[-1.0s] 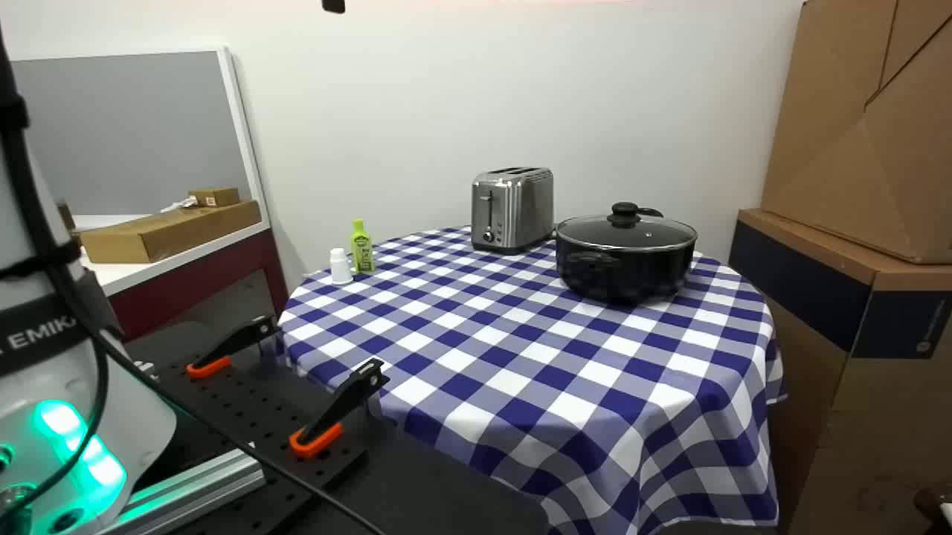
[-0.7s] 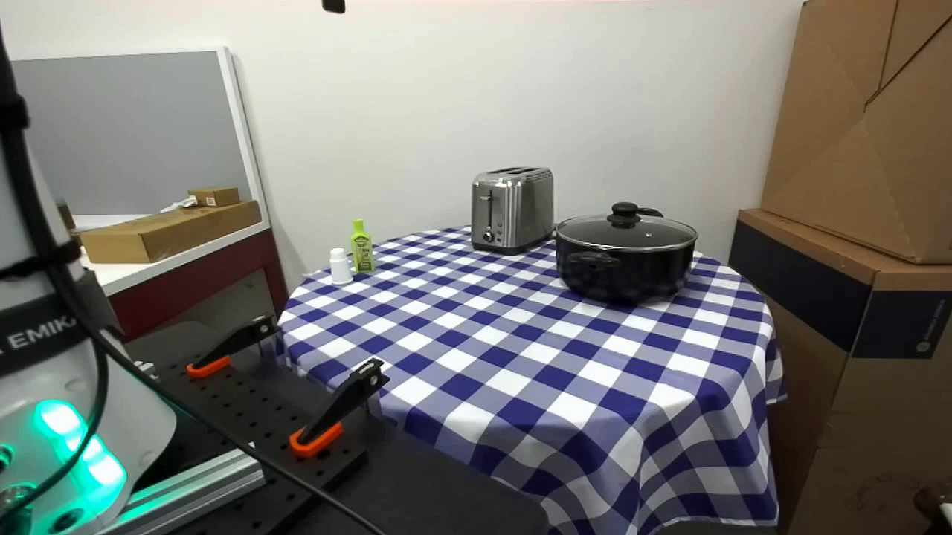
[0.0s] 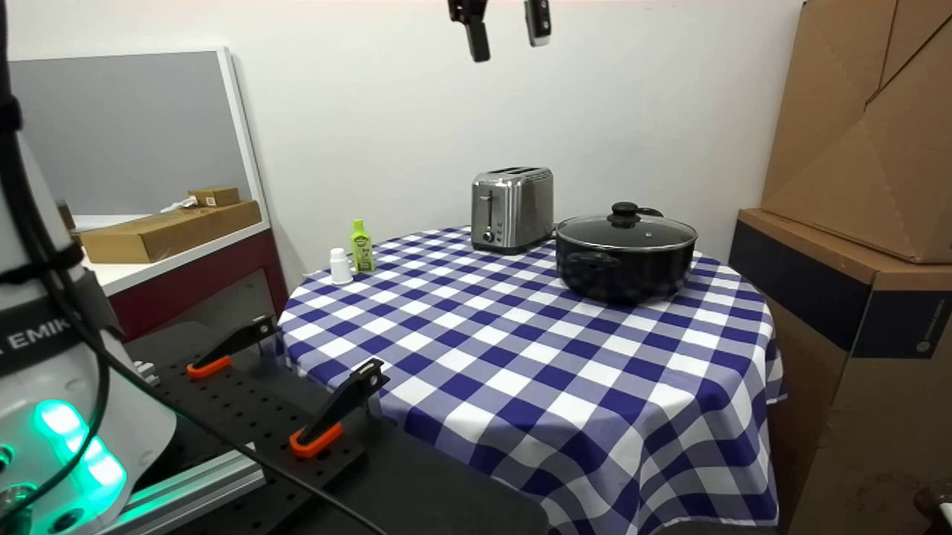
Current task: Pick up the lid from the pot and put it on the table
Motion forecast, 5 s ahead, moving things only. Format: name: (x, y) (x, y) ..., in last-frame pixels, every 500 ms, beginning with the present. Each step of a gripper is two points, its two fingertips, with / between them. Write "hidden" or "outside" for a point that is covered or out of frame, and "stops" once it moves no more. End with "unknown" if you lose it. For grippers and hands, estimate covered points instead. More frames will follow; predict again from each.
glass lid with black knob: (626, 230) (626, 230) (626, 230) (626, 230) (626, 230) (626, 230) (626, 230) (626, 229) (623, 208) (575, 174) (480, 224)
gripper: (540, 45)/(486, 63) (632, 78)/(575, 91) (653, 119)/(601, 125) (636, 159)/(590, 158) (640, 194)/(595, 192) (647, 199)/(602, 197) (645, 213)/(606, 211) (639, 213)/(616, 211) (641, 190)/(615, 190) (593, 151)/(566, 152) (497, 208)/(470, 209)

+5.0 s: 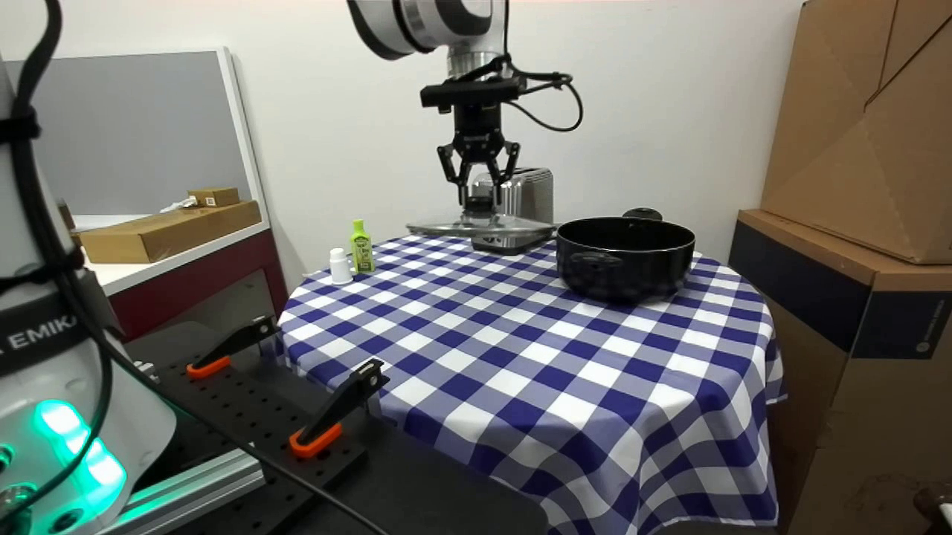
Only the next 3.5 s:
glass lid with black knob: (480, 224) (440, 257) (442, 278) (445, 295) (447, 307) stops
gripper: (497, 208)/(470, 209) (455, 239)/(429, 241) (457, 259)/(432, 261) (461, 273)/(436, 274) (461, 288)/(435, 289) (469, 286)/(433, 287) (494, 252)/(448, 244) (502, 180)/(457, 172)

